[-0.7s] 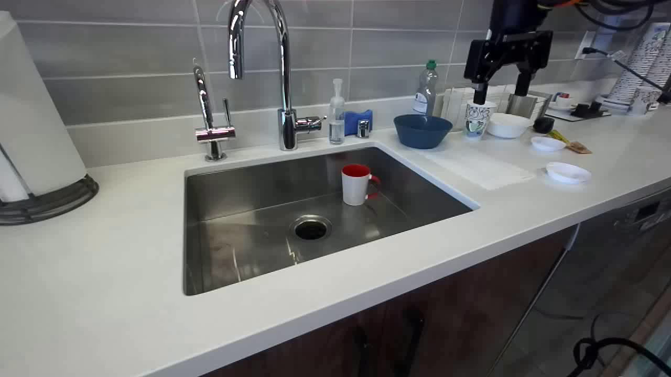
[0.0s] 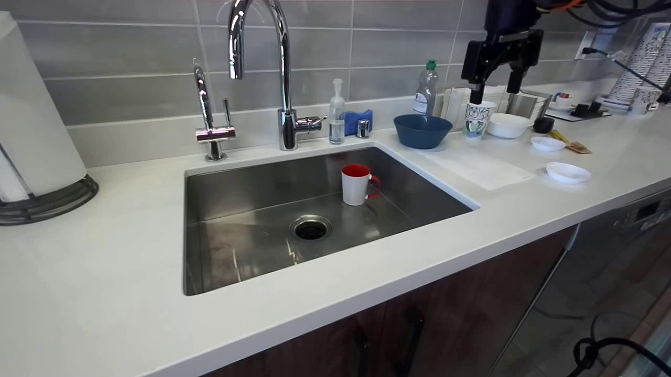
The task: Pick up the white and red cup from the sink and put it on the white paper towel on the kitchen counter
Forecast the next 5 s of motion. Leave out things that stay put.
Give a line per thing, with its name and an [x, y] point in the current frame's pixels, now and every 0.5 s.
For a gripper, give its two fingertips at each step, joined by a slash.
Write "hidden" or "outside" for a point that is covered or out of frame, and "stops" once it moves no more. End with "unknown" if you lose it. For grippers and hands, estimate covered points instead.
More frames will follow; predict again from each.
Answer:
gripper: [511, 92]/[476, 102] [440, 99]/[419, 111] [387, 127]/[374, 139] [373, 143]/[362, 156] [377, 146]/[365, 159] [370, 159]/[358, 175] [361, 167]/[352, 180] [355, 173]/[350, 182] [352, 176]/[348, 182] stops

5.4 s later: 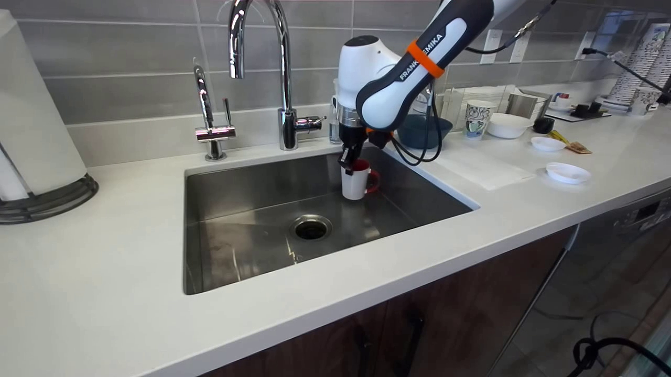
white and red mug: [358, 179] [357, 179] [362, 175] [391, 156] [421, 136] [451, 118] [478, 123] [478, 137] [476, 140] stops
gripper: [350, 172]/[349, 173] [347, 171]/[346, 173] [352, 167]/[351, 168] [372, 142]/[371, 144] [396, 111]/[394, 113] [444, 101]/[442, 102] [472, 104]/[470, 104] [471, 120]/[469, 120] [471, 124]/[466, 126] [463, 114]/[445, 117] [468, 115]/[443, 116]

